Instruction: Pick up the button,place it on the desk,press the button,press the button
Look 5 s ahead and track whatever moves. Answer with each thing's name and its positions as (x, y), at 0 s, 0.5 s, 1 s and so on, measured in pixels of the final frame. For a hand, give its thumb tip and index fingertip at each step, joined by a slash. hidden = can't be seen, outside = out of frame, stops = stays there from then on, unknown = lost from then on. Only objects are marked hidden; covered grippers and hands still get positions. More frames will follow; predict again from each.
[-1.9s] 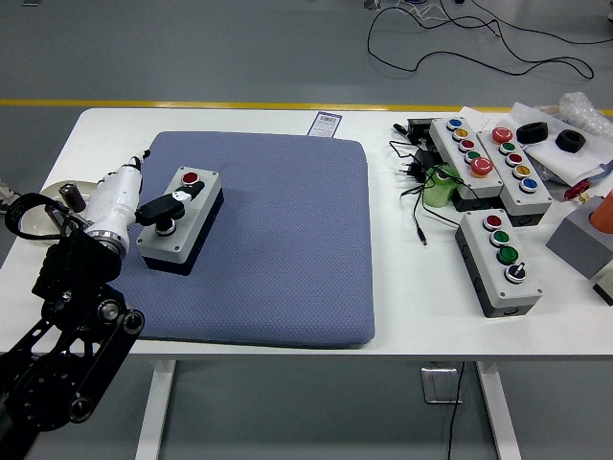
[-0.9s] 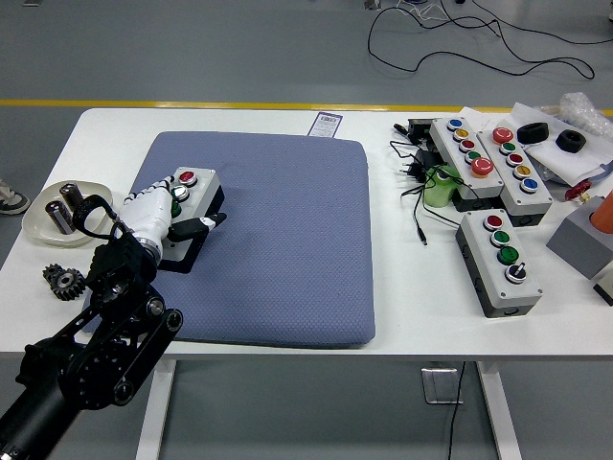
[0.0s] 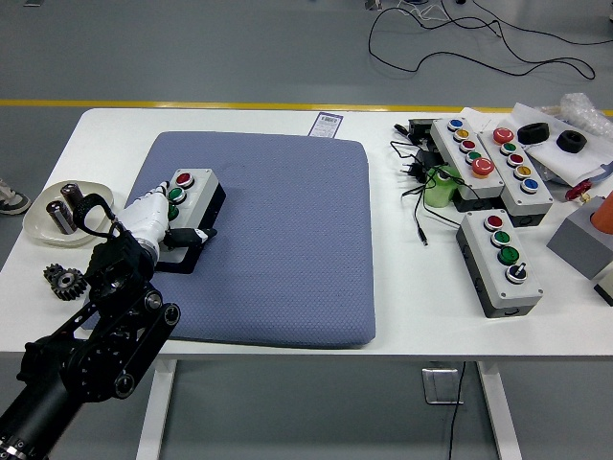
white five-fingered robot hand: (215, 232)/(166, 185) (214, 231)/(166, 190) (212, 227)/(164, 187) (195, 224)/(150, 185) (203, 194)/(169, 164) (197, 158)/(160, 153) (209, 168)/(169, 146) (241, 204)/(198, 166) (240, 207)/(194, 173) (228, 215)/(179, 180) (217, 219)/(167, 181)

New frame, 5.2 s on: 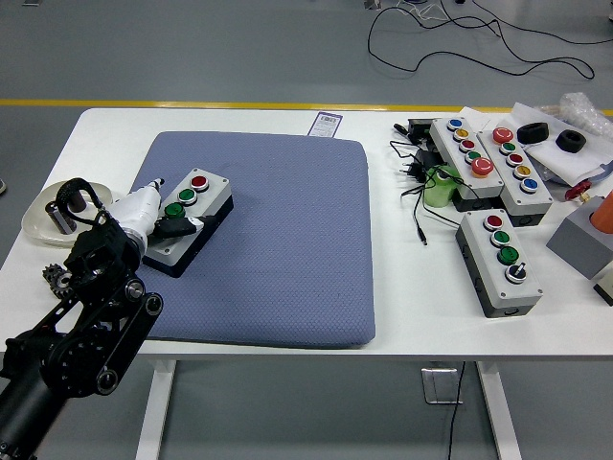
grey push-button box: (182, 221) (182, 222) (182, 223) (183, 223) (170, 218) (190, 217) (212, 219) (229, 230) (236, 244) (226, 253) (216, 252)
white five-fingered robot hand: (213, 219)/(162, 181) (220, 224)/(171, 186) (218, 226)/(168, 190) (217, 229)/(170, 193) (198, 220)/(156, 185) (216, 223)/(185, 181) (230, 232)/(215, 183) (242, 250)/(241, 195) (246, 266)/(253, 211) (237, 275)/(245, 220) (229, 268)/(236, 207)

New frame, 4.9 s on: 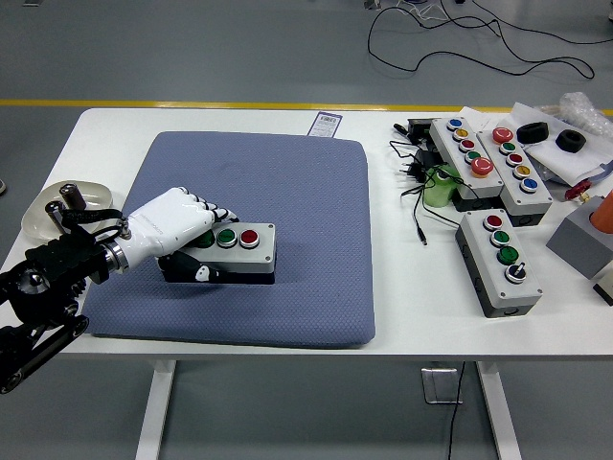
white five-fingered robot hand: (228, 276)/(237, 219) (231, 235)/(233, 157) (218, 184)/(197, 149) (229, 226)/(214, 218) (240, 242)/(227, 230) (242, 248)/(231, 233) (262, 245)/(251, 233) (263, 251)/(251, 236) (260, 250)/(247, 234) (240, 184)/(233, 171) (178, 160)/(177, 146)

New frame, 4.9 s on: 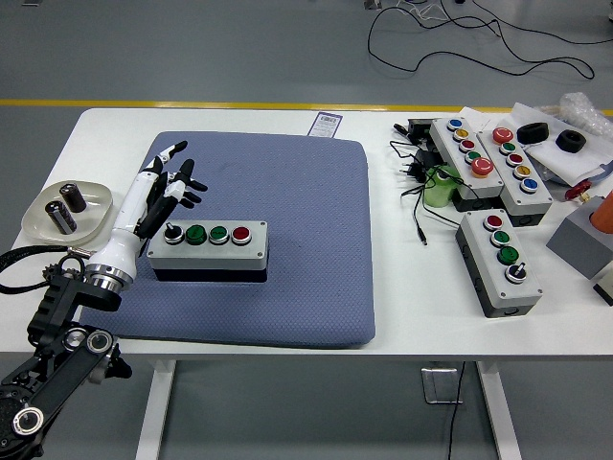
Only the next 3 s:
white five-fingered robot hand: (191, 161)/(186, 144) (127, 154)/(144, 153) (125, 158)/(142, 157) (126, 162)/(143, 162) (126, 164)/(143, 164) (125, 163)/(143, 164) (127, 169)/(146, 170)

